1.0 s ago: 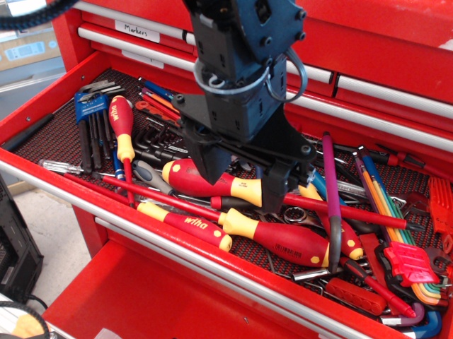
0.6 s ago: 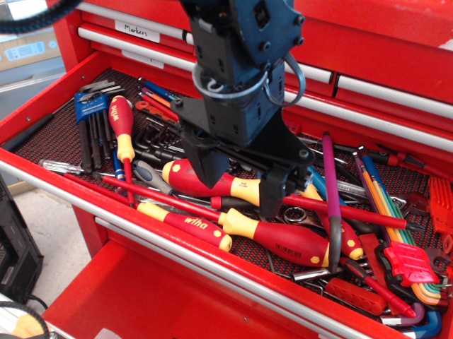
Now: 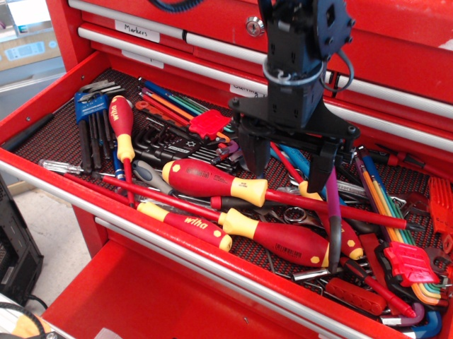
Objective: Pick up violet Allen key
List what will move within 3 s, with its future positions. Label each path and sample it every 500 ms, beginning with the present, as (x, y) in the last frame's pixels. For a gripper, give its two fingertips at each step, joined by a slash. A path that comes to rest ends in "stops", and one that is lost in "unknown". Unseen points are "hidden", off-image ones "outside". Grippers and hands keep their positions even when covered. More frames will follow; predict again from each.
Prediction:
violet Allen key: (333, 203) (332, 203) (330, 206) (328, 209) (320, 195) (305, 153) (292, 127)
black robot gripper: (257, 177)/(313, 193) (269, 196)/(323, 207) (283, 209)/(331, 219) (297, 223)/(339, 232) (305, 215)/(329, 222) (286, 179)/(309, 186) (273, 149)/(297, 158)

